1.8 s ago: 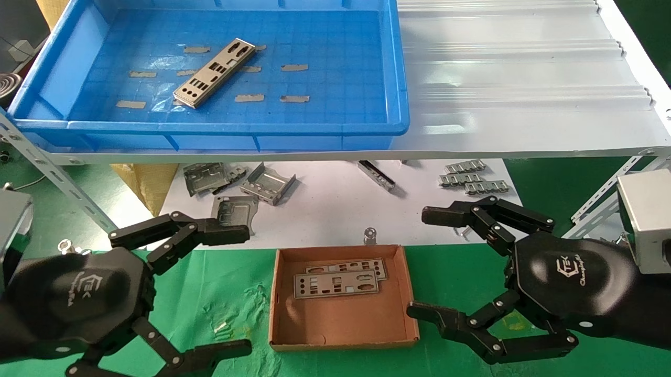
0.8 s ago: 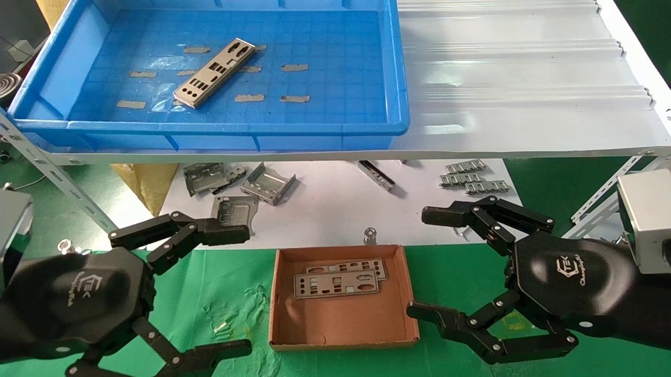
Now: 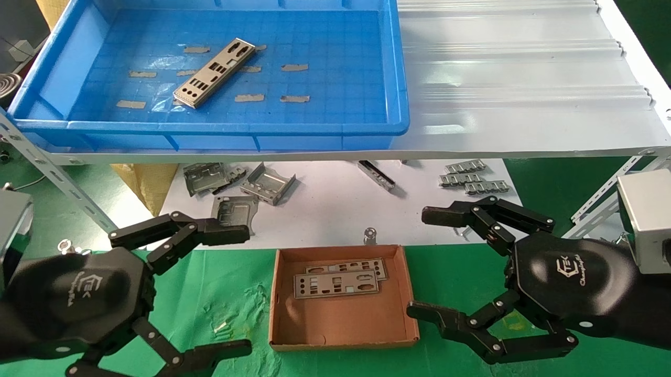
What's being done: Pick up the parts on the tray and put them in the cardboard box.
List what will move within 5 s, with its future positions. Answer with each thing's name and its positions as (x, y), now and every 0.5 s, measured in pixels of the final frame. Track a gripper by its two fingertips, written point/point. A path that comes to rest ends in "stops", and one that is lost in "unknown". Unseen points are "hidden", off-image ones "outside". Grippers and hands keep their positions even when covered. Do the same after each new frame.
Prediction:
robot's left gripper: (236, 337)/(235, 246) (236, 337)/(235, 246) (236, 337)/(235, 246) (236, 337)/(235, 246) (236, 337)/(235, 246) (236, 337)/(235, 246) (236, 337)/(235, 246) (246, 293)/(240, 213) (265, 105)/(239, 63) (254, 48)/(220, 25) (249, 53)/(214, 34)
robot's right gripper: (448, 303)/(454, 228) (448, 303)/(454, 228) (448, 303)/(454, 228) (445, 299)/(451, 230) (437, 284)/(442, 238) (434, 267)/(436, 251) (434, 261)/(434, 257) (434, 261)/(434, 257) (434, 261)/(434, 257) (434, 261)/(434, 257) (434, 268)/(436, 251)

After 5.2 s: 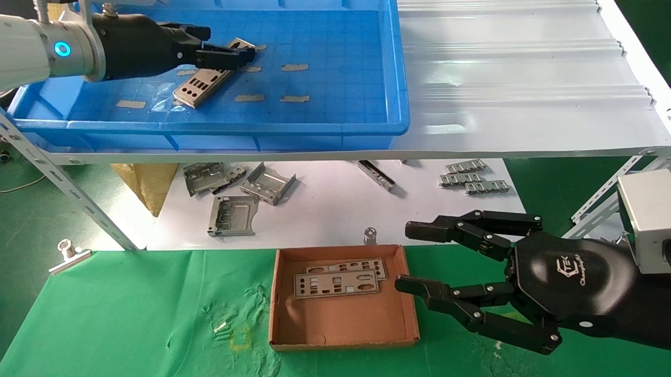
metal I/O shield plate: (215, 72) (215, 72) (213, 67) (211, 62) (226, 49) (273, 133) (325, 244) (337, 273) (339, 282) stops
robot's left gripper: (250, 57)/(215, 37) (249, 63)/(218, 44) (244, 55)/(224, 43) (240, 44)/(227, 36) (260, 35)/(247, 26) (320, 97)/(313, 79) (347, 247)/(348, 225) (362, 283)/(362, 265) (366, 287)/(364, 270) (378, 293)/(376, 265) (393, 305)/(387, 258)
robot's right gripper: (435, 274)/(438, 246) (441, 292)/(447, 234) (447, 302)/(453, 228) stops

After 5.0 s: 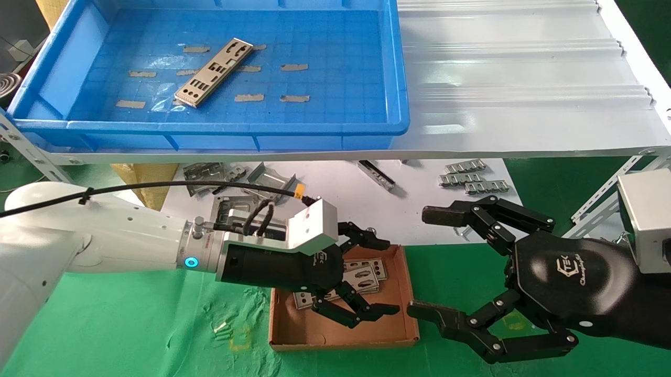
robot's left gripper: (393, 305)/(387, 258) (381, 298)/(373, 245) (350, 282)/(339, 227) (308, 280)/(298, 219) (262, 304)/(256, 228) (232, 344)/(233, 249) (234, 341)/(234, 248) stops

